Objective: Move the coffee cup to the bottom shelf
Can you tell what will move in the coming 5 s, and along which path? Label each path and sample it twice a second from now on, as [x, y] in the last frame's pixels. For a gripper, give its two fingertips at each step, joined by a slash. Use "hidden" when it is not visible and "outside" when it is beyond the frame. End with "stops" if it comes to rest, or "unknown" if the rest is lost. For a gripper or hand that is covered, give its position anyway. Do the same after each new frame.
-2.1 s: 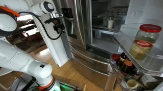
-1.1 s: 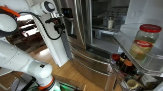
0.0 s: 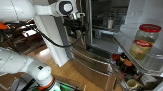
gripper: [84, 36]/[77, 36] [83, 35]/[76, 35] [92, 30]/[84, 31] [101, 26]/[94, 26] [103, 25]/[95, 26] [108, 23]/[102, 23] [109, 24]/[102, 22] [109, 23]/[103, 22] [112, 22]/[106, 21] [114, 22]/[108, 21] [115, 22]/[109, 20]

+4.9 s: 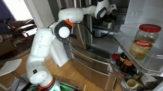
gripper: [115, 21]/[109, 20] [115, 21]/[109, 20] [114, 21]/[107, 20] [113, 21]/[107, 21] [116, 20]/[110, 19] [117, 22]/[112, 20] [117, 23]/[112, 20] [116, 24]/[113, 22] [114, 24]/[113, 24] [113, 24]/[113, 24] [114, 22]/[114, 22]

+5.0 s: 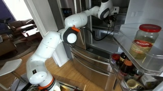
patterned paper coffee cup: [110, 23] [110, 24] [108, 26] [106, 28] [105, 33] [104, 38] [103, 42] [102, 43] stops
gripper: [114, 22]/[114, 22] [115, 22]/[114, 22] [112, 25]/[111, 25] [110, 27]/[109, 27] [109, 30]/[109, 30] [107, 37]/[107, 37] [106, 41]/[106, 41] [105, 42]/[105, 42] [104, 42]/[104, 42] [105, 42]/[103, 41] [108, 41]/[103, 39]

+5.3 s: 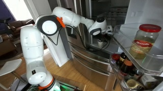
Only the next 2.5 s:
gripper: [108, 40]/[103, 37] [108, 38]/[102, 35] [108, 36]/[101, 33] [106, 38]/[99, 34] [103, 38]/[97, 34] [102, 38]/[96, 34]

